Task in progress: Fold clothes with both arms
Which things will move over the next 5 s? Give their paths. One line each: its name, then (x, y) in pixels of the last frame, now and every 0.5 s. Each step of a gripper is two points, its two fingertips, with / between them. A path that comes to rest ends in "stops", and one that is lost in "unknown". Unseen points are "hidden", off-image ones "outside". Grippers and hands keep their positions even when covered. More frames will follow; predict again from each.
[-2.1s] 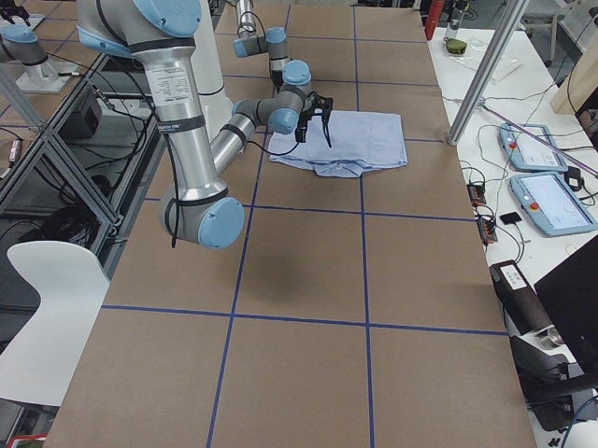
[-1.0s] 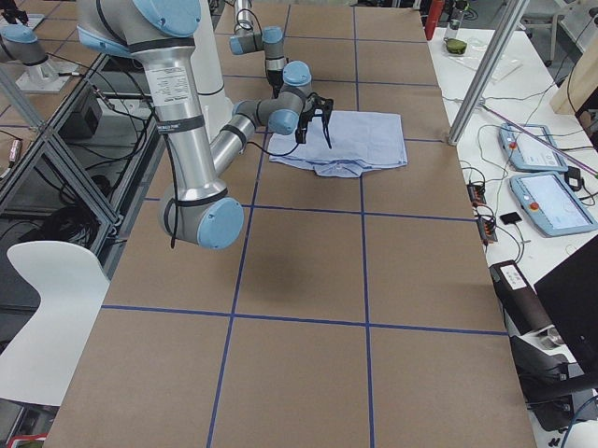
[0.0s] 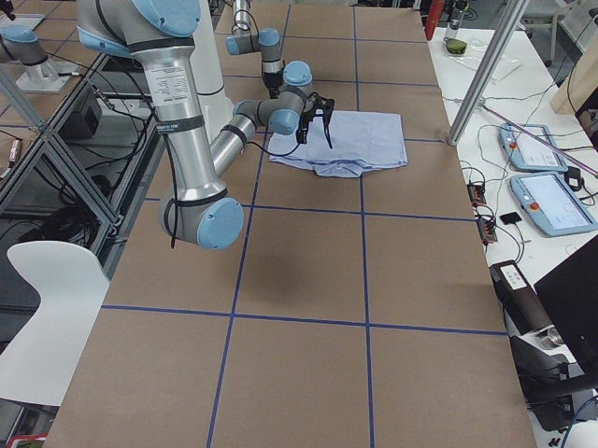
robot's right gripper: (310, 122)/(305, 143) (311, 123)/(305, 143) (311, 123)/(306, 143) (312, 123)/(306, 143) (312, 123)/(306, 143) (312, 123)/(306, 143) (311, 125)/(304, 145) (302, 129)/(294, 148) (289, 136)/(279, 152) (280, 144)/(268, 159) (281, 145)/(270, 159)

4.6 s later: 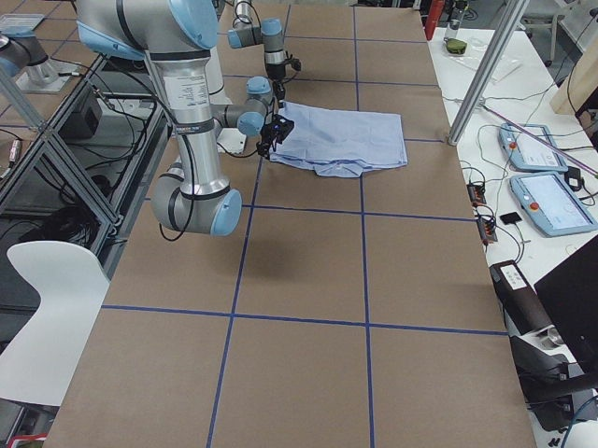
robot's right gripper: (280, 145)/(268, 159) (282, 146)/(270, 159) (281, 149)/(272, 160) (281, 151)/(273, 160) (280, 151)/(271, 161) (280, 151)/(270, 162) (279, 153)/(270, 162) (277, 157)/(273, 160) (276, 157)/(276, 158) (277, 151)/(276, 151) (267, 140)/(267, 141)

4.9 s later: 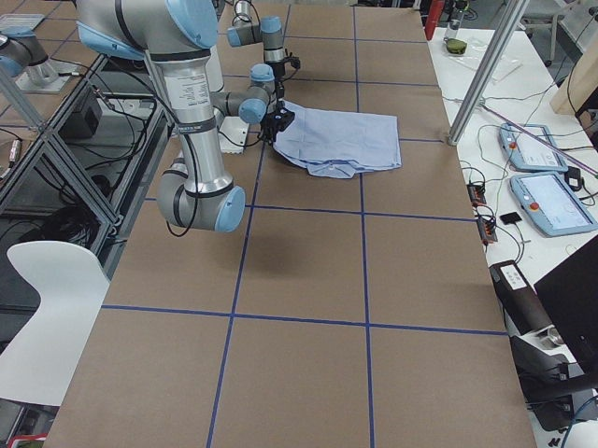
light blue shirt: (338, 141) (323, 138) (307, 135) (298, 133) (295, 132) (292, 132) (296, 132) (300, 132) (304, 132) stops
robot's left gripper: (279, 106)/(279, 106) (267, 95)/(267, 95) (249, 83)/(249, 83) (239, 71)/(239, 71) (251, 76)/(251, 77) (276, 78)/(276, 78) (300, 81)/(300, 81) (313, 93)/(313, 93) (322, 100)/(322, 100) (324, 101)/(324, 101) (324, 98)/(327, 101)
robot's right gripper: (270, 143)/(269, 143) (256, 132)/(255, 132) (242, 120)/(241, 121) (232, 106)/(231, 107) (251, 118)/(251, 119) (273, 122)/(273, 123) (298, 124)/(297, 125) (315, 134)/(314, 134) (322, 136)/(321, 137) (329, 141)/(328, 142) (339, 137)/(330, 145)

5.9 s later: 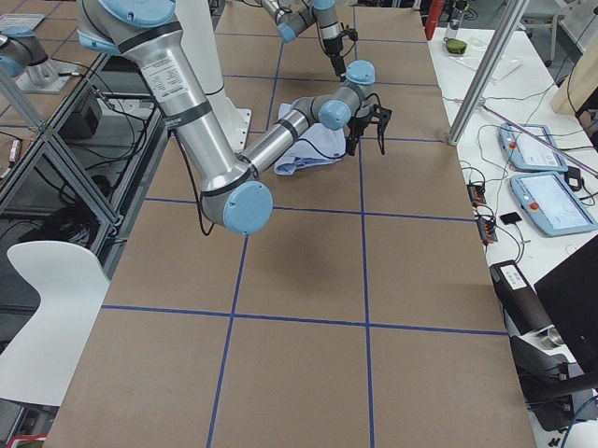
robot's left gripper: (337, 79)/(342, 84) (357, 53)/(361, 60) (371, 27)/(372, 35) (375, 4)/(373, 12) outside/(371, 8) outside/(367, 9) outside/(354, 6) outside outside stops
robot's right gripper: (359, 135)/(350, 153) (379, 174)/(379, 196) (391, 200)/(397, 225) (399, 211)/(403, 240) (390, 233)/(393, 263) (393, 256)/(396, 286) (386, 257)/(386, 287) (369, 248)/(364, 278) (342, 267)/(337, 300) (328, 280)/(324, 313) (326, 296)/(323, 330)

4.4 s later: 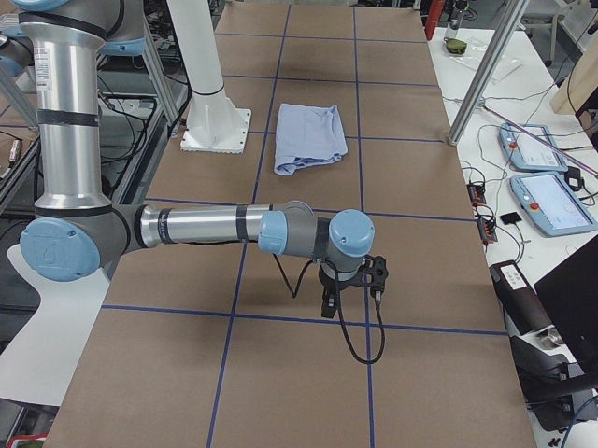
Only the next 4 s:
robot's right gripper: (330, 278)/(326, 311) (326, 292)/(322, 325) (329, 297)/(326, 330) (330, 294)/(328, 328) (333, 290)/(332, 324) (335, 282)/(334, 315) (335, 278)/(332, 310) stops

